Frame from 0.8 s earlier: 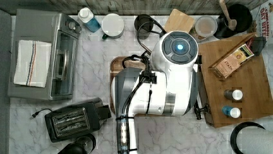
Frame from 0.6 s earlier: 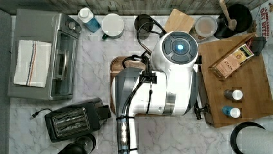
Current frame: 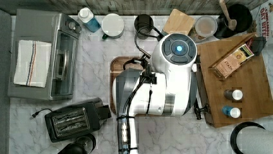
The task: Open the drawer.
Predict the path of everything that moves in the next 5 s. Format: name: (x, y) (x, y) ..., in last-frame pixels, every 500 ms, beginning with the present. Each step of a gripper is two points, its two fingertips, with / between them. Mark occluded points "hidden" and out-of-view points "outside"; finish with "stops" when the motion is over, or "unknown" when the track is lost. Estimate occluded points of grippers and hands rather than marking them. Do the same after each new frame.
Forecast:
wooden drawer with black handle: (224, 81) (224, 81) (224, 81) (224, 81) (224, 81) (224, 81) (224, 81) (224, 81) (224, 81) (223, 82) (217, 83)
gripper: (166, 80)/(148, 66) (168, 80)/(147, 74) (176, 84)/(155, 87) (188, 81)/(168, 85) (198, 80)/(178, 85) (208, 84)/(189, 89) (204, 90)/(186, 94) (200, 90)/(182, 94) (200, 94)/(183, 97) (196, 90)/(179, 93) (192, 90)/(176, 95)

